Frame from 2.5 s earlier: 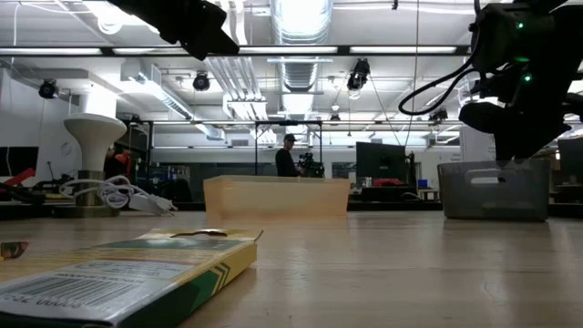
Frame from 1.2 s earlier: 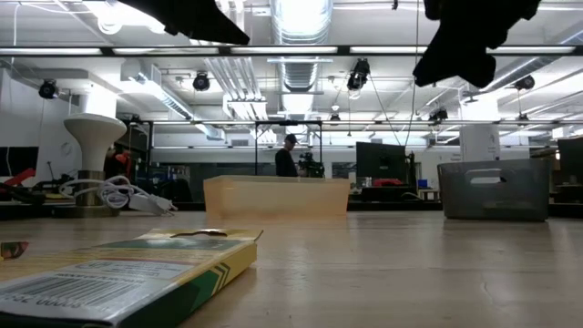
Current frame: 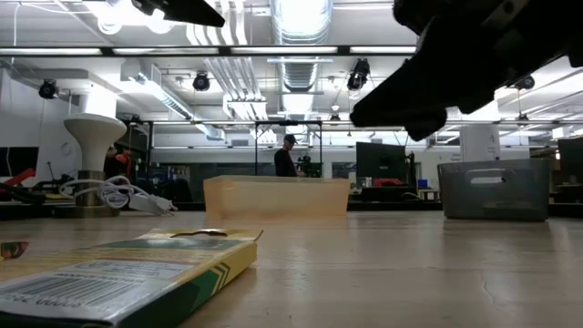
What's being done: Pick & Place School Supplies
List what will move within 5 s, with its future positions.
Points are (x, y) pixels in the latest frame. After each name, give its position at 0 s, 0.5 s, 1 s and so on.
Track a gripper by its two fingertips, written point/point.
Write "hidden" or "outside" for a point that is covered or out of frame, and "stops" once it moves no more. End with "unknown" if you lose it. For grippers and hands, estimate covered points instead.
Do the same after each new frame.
robot's right gripper: (360, 111)/(357, 118) (300, 107)/(300, 115) (289, 89)/(289, 97) (274, 113)/(277, 125) (223, 158)/(236, 175) (244, 185)/(260, 208) (241, 189)/(261, 221) (238, 191)/(261, 227) (243, 204)/(266, 223) (228, 207)/(254, 228) (219, 234)/(245, 250)

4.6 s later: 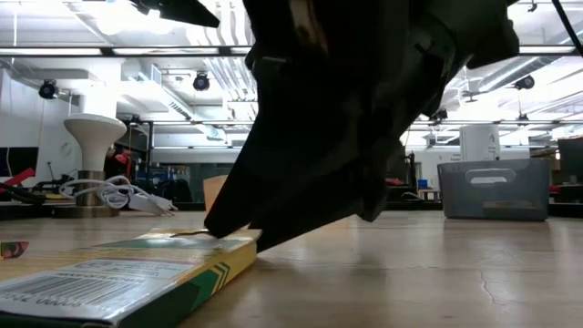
yellow crayon box with barcode: (132, 272) (135, 272) (133, 271) (135, 267) (150, 240) (213, 185) (311, 138) (373, 151) (401, 111) (446, 91) (477, 112)
robot's right gripper: (219, 231)/(246, 249) (223, 237)/(244, 250) (231, 242)/(235, 244) (234, 240)/(234, 240) (246, 197)/(246, 197) (270, 109)/(270, 109) (333, 77)/(333, 77) (381, 108)/(381, 108) (410, 72)/(410, 72) (456, 54)/(456, 54) (494, 80)/(494, 80)

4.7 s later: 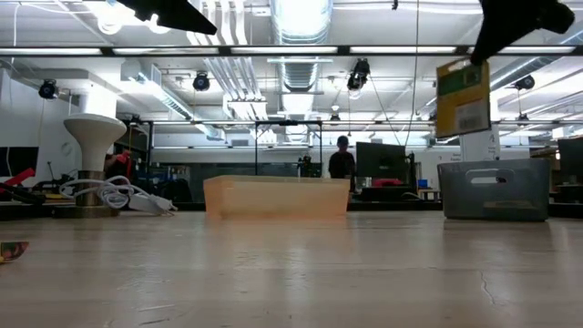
yellow crayon box with barcode: (463, 97) (487, 122) (498, 140) (500, 155) (502, 169) (501, 172) (500, 188) (499, 203) stops
robot's right gripper: (474, 63)/(474, 63) (503, 89)/(503, 89) (511, 109)/(511, 109) (512, 129)/(512, 129) (514, 142)/(514, 142) (514, 144)/(514, 144) (510, 143)/(515, 144) (485, 101)/(491, 103) (431, 31)/(434, 38) (391, 31)/(394, 41) (370, 15)/(372, 25)

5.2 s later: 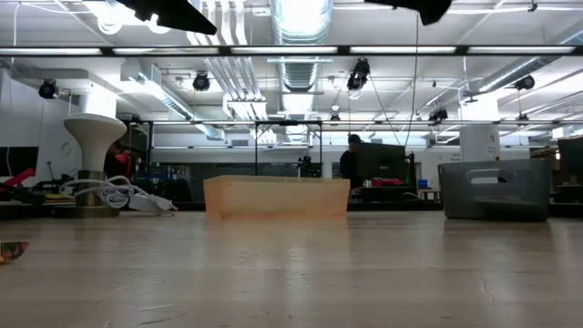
robot's left gripper: (207, 24)/(208, 25) (207, 24)/(208, 25) (207, 24)/(208, 25) (207, 24)/(208, 25) (207, 24)/(208, 25) (207, 24)/(208, 25) (207, 24)/(208, 25) (207, 24)/(208, 25) (188, 55)/(188, 51) (130, 93)/(131, 88) (58, 94)/(54, 87)
robot's right gripper: outside/(365, 3) outside (408, 7)/(400, 17) (401, 27)/(393, 38) (394, 52)/(387, 61) (389, 66)/(382, 73) stops

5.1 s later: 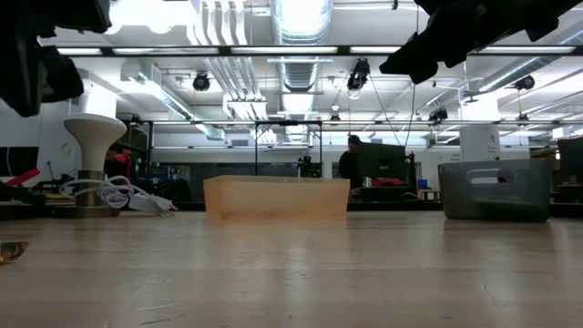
robot's left gripper: (44, 103)/(38, 96) (40, 151)/(34, 147) (95, 134)/(96, 129) (76, 140)/(75, 134) (69, 142)/(65, 134) (0, 183)/outside outside outside outside outside outside

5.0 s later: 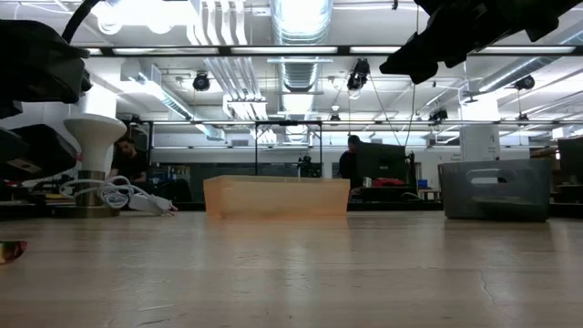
yellow Crayola 8 crayon box: (4, 251) (11, 197) (69, 185) (128, 173) (195, 118) (264, 53) (285, 57) (306, 61) (313, 65) stops
robot's left gripper: outside (11, 173)/(11, 173) (68, 115)/(68, 115) (117, 98)/(117, 98) (159, 55)/(158, 55) (214, 0)/outside outside (274, 17)/(274, 17) (277, 27)/(277, 27) stops
robot's right gripper: (389, 62)/(382, 70) (389, 62)/(382, 70) (389, 62)/(382, 70) (389, 62)/(382, 70) (389, 62)/(382, 70) (389, 62)/(382, 70) (389, 62)/(382, 70) (389, 62)/(382, 70) (388, 59)/(381, 67) (385, 54)/(379, 64) (385, 47)/(377, 62)

